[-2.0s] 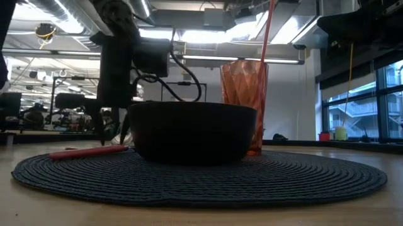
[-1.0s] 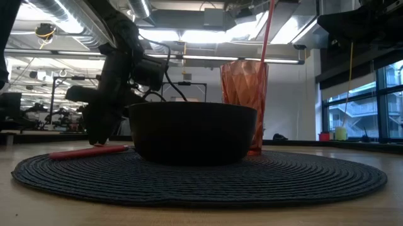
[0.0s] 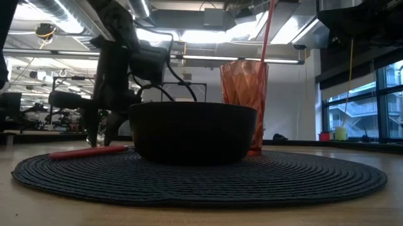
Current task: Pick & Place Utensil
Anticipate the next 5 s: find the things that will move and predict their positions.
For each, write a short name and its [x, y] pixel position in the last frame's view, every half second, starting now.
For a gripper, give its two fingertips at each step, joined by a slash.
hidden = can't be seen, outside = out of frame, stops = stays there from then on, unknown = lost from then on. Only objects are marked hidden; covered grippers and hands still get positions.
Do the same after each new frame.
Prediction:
red-handled spoon: [96, 141] [95, 141] [97, 133] [115, 106] [154, 56] [188, 11] [196, 49] [233, 67] [234, 88] [233, 104] [232, 110]
robot's left gripper: [105, 147]/[94, 147] [94, 153]/[93, 153] [98, 140]/[98, 140] [122, 110]/[122, 110] [163, 48]/[162, 48] outside [209, 40]/[208, 39] [213, 96]/[213, 96] [207, 134]/[206, 134] [214, 128]/[206, 129] outside

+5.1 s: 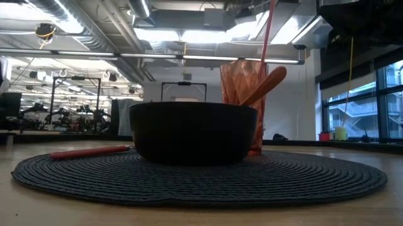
robot's left gripper: outside outside [103, 24]/[103, 23] [95, 32]/[95, 31] [97, 64]/[97, 64] [96, 85]/[96, 85] [105, 102]/[105, 102] [109, 127]/[109, 127] [114, 140]/[114, 140] [124, 143]/[124, 143] [138, 141]/[138, 141]
robot's right gripper: [325, 1]/[325, 2] [325, 3]/[324, 4] [324, 8]/[323, 9] [324, 13]/[323, 14] outside [322, 3]/[322, 4] [316, 6]/[316, 6] outside stops

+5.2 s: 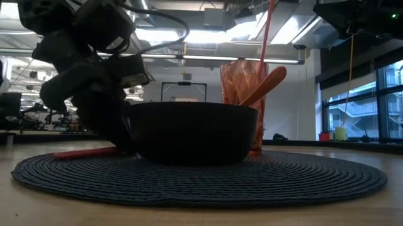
red-handled spoon: [232, 110] [221, 111] [215, 111] [213, 111] stops
red-handled fork: [107, 151] [103, 149] [100, 148] [97, 146] [97, 146] [97, 146] [97, 146] [97, 146] [98, 146] [106, 144] [115, 142]
black bowl: [193, 134] [187, 133] [182, 133] stops
round dark woven placemat: [199, 178] [190, 176] [183, 174] [181, 174] stops
robot's left gripper: [135, 155]/[135, 155] [129, 147]/[129, 147] [119, 148]/[119, 148] [115, 124]/[115, 124] [106, 111]/[106, 112] [103, 111]/[101, 114] [85, 127]/[77, 129] [89, 148]/[80, 150] [96, 147]/[92, 148] [95, 144]/[94, 145] [108, 128]/[108, 128]

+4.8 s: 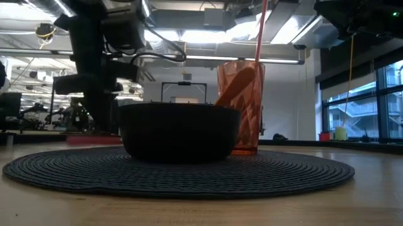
red-handled fork: [115, 141] [116, 143] [116, 143] [115, 143] [112, 139] [120, 117] [137, 60] [159, 44] [154, 39] [140, 33] [130, 46]
robot's left gripper: [107, 130]/[107, 130] [110, 128]/[109, 128] [114, 134]/[110, 136] [106, 147]/[104, 148] [102, 144]/[102, 144] [119, 119]/[119, 119] [148, 55]/[147, 56] [159, 36]/[158, 38] [159, 43]/[157, 45] [146, 18]/[146, 20] [121, 49]/[120, 52]

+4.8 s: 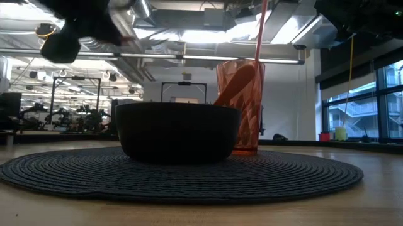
red-handled fork: [130, 39] [129, 56] [127, 68] [131, 75] [140, 80] [150, 84] [155, 87] [159, 89] [153, 84] [151, 89] [150, 98]
robot's left gripper: [124, 38]/[123, 40] [130, 54]/[129, 57] [122, 57]/[121, 60] [129, 64]/[128, 66] [140, 70]/[139, 72] [149, 73]/[147, 75] [153, 75]/[151, 77] [157, 78]/[156, 80] [150, 70]/[149, 73] [147, 69]/[145, 71] [145, 78]/[143, 80]

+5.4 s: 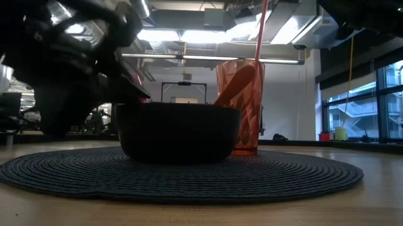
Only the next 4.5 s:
red-handled spoon: [209, 110] [210, 110] [210, 110] [213, 110] [216, 111] stops
red-handled fork: [149, 105] [151, 109] [151, 109] [146, 111] [141, 113] [145, 117] [150, 121] stops
robot's left gripper: [147, 97]/[145, 99] [152, 95]/[147, 101] [153, 84]/[145, 94] [146, 82]/[136, 94] [143, 90]/[133, 103] [137, 91]/[127, 105] [132, 96]/[122, 110] [134, 7]/[130, 17] outside outside

